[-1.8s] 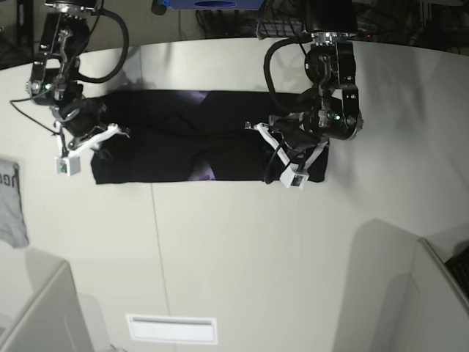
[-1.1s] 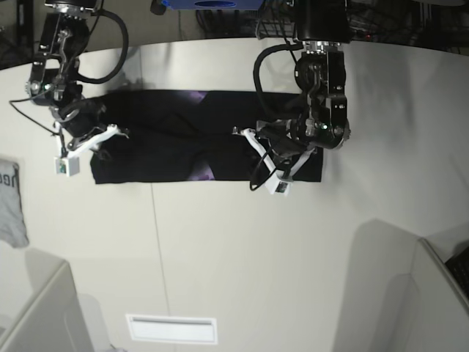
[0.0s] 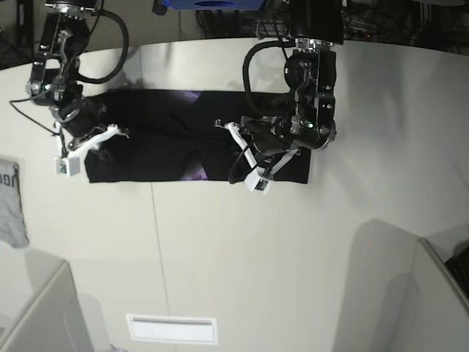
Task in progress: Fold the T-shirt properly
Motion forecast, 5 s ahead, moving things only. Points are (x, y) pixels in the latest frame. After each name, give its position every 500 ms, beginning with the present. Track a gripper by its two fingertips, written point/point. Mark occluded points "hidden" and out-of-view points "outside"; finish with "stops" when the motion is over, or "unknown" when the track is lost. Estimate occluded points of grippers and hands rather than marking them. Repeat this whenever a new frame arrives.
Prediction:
black T-shirt with sun print: (198, 136) (198, 136) (198, 136) (198, 136) (198, 136) (198, 136) (198, 136) (195, 137) (180, 140) (167, 138) (176, 135)
robot's left gripper: (230, 153)/(227, 152) (228, 152)/(226, 151) (223, 150)/(202, 140) (264, 154)/(262, 153) (407, 133)/(407, 133) (381, 122)/(381, 122) (350, 137)/(350, 137) (310, 149)/(310, 149) (266, 154)/(266, 154) (233, 147)/(233, 147) (226, 143)/(226, 143)
robot's right gripper: (110, 163)/(109, 163) (110, 163)/(109, 163) (110, 163)/(109, 163) (94, 165)/(94, 165) (81, 172)/(66, 155) (92, 154)/(76, 139) (113, 149)/(96, 136) (108, 144)/(105, 141) (94, 160)/(92, 158) (109, 171)/(107, 170) (151, 167)/(148, 167)

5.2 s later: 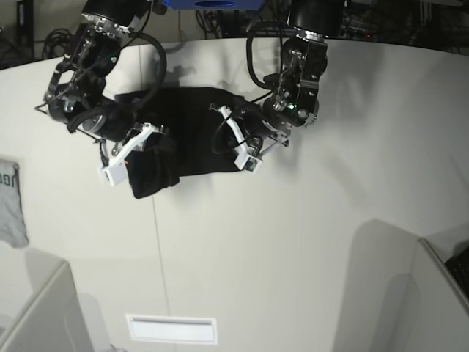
black T-shirt with sun print: (181, 134) (185, 132) (188, 131) (188, 131) (189, 130) (189, 130) (189, 130) (191, 129) (209, 127) stops
robot's left gripper: (226, 142)/(225, 142) (225, 138)/(225, 138) (226, 139)/(225, 139) (259, 127)/(259, 127) (343, 108)/(343, 108) (351, 108)/(350, 108) (367, 108)/(366, 108) (394, 101)/(394, 101) (364, 103)/(364, 103) (295, 124)/(279, 115) (255, 135)/(226, 128)
robot's right gripper: (167, 156)/(164, 155) (178, 153)/(175, 152) (191, 156)/(188, 156) (192, 151)/(190, 150) (194, 151)/(187, 148) (229, 143)/(214, 142) (180, 170)/(180, 170) (209, 146)/(209, 146) (258, 148)/(258, 148) (150, 170)/(149, 170) (129, 157)/(129, 157)

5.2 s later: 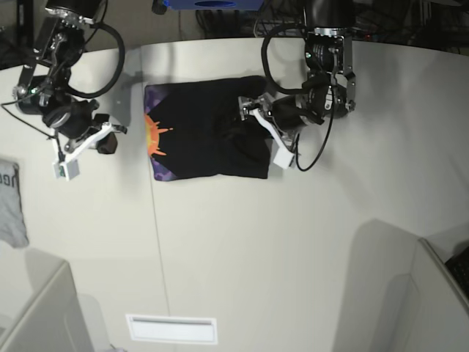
black T-shirt with sun print: (208, 128) (206, 130) (233, 126) (231, 130) (229, 133) (228, 136) (229, 139) stops
robot's left gripper: (248, 138)/(220, 135) (228, 140)/(223, 139) (250, 159)/(248, 153) (224, 160)/(225, 153) (223, 161)/(225, 154) (225, 168)/(226, 160) (210, 224)/(215, 181) (289, 226)/(288, 225) (375, 70)/(375, 70) outside outside
robot's right gripper: (111, 156)/(111, 156) (67, 151)/(67, 151) (71, 132)/(71, 132) (68, 118)/(68, 118) (73, 116)/(73, 116) (73, 117)/(73, 117) (73, 117)/(73, 117) (60, 96)/(60, 96) (33, 21)/(33, 21) outside outside

